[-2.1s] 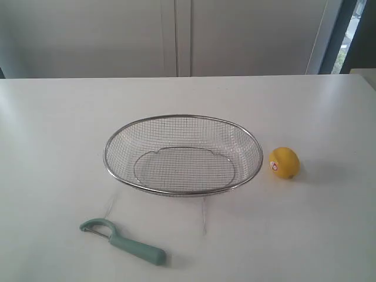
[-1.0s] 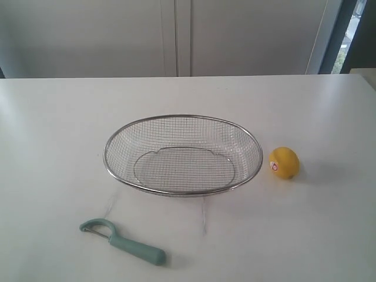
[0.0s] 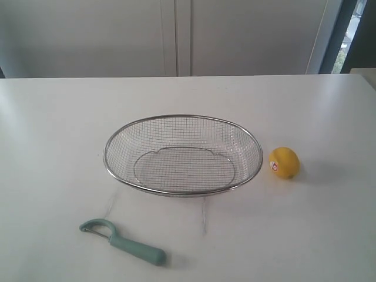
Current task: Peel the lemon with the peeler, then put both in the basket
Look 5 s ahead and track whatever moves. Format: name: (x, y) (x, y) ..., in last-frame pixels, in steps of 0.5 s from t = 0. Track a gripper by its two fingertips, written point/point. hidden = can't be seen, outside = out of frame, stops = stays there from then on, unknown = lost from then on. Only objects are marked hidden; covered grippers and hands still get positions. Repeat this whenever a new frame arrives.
robot's right gripper: outside outside outside outside outside outside outside outside outside outside (318, 114)/(318, 114)

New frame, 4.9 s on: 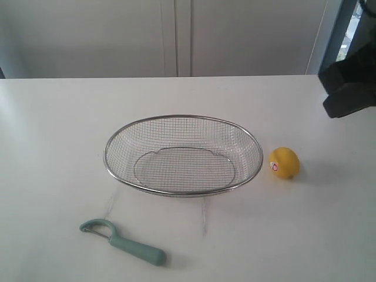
robot's right gripper: (328, 112)/(328, 112) (251, 130)/(251, 130) (190, 162)/(190, 162) (165, 187)/(165, 187) (141, 202)/(141, 202) (110, 211)/(110, 211) (118, 234)/(118, 234) (117, 235)/(119, 231) (106, 245)/(121, 215) (107, 238)/(127, 210) (120, 250)/(138, 222)

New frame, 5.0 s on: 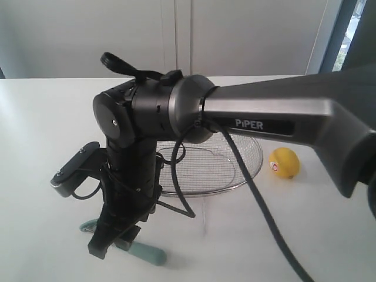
green peeler: (124, 243) (124, 243) (124, 242) (125, 242) (125, 241) (128, 240) (116, 226) (131, 180) (175, 155) (255, 148) (318, 134)
robot's right gripper: (119, 248)/(137, 220) (121, 255)/(138, 228) (127, 265)/(144, 238) (128, 266)/(144, 239) (133, 265)/(146, 242) (141, 265)/(148, 249) (128, 249)/(137, 233) (120, 212)/(130, 195) (182, 178)/(192, 163) (257, 178)/(269, 163) (341, 176)/(356, 160)

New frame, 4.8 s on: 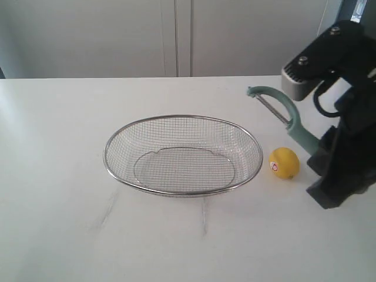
green peeler: (303, 136) (340, 130) (304, 149) (286, 156) stops
robot's right gripper: (315, 170)/(329, 155) (369, 174)/outside (297, 191)/(309, 179) (293, 191)/(305, 180) stops

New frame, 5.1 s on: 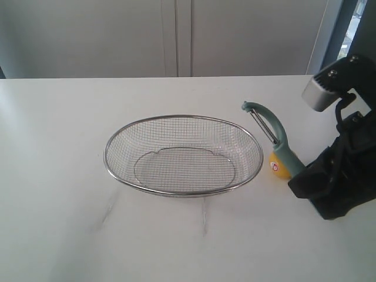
green peeler: (286, 156) (286, 155) (279, 152) (283, 139) (323, 123) (367, 119) hidden hidden hidden hidden hidden
robot's left gripper: outside outside (53, 153)/(55, 153) (111, 146)/(112, 147) (174, 175)/(176, 176) (211, 168)/(213, 170) (244, 134)/(246, 135) (283, 138)/(284, 140) (299, 132)/(303, 138) (286, 128)/(307, 174) (291, 138)/(311, 184)
robot's right gripper: (293, 192)/(305, 180) (291, 188)/(303, 177) (279, 183)/(291, 174) (276, 179)/(289, 170) (315, 159)/(331, 150) (361, 159)/outside outside outside outside stops

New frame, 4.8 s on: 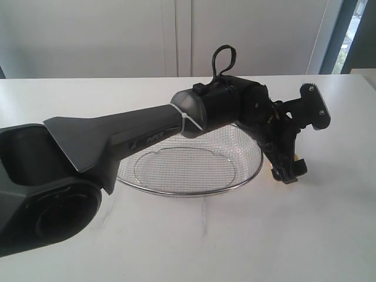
yellow lemon: (284, 163) (284, 163) (284, 163) (284, 163) (286, 164) (290, 164) (278, 140) (266, 116) (245, 97) (185, 100) (120, 110)
robot's left gripper: (286, 130)/(308, 176) (291, 141)/(310, 187) (289, 140)/(307, 187) (288, 141)/(305, 188) (289, 151)/(303, 190) (295, 149)/(307, 184) (302, 138)/(314, 176) (288, 104)/(303, 143) (246, 81)/(261, 115) (191, 83)/(204, 113) (116, 101)/(128, 133)
robot's right gripper: outside outside outside outside outside outside outside outside outside outside (345, 111)/(366, 107)

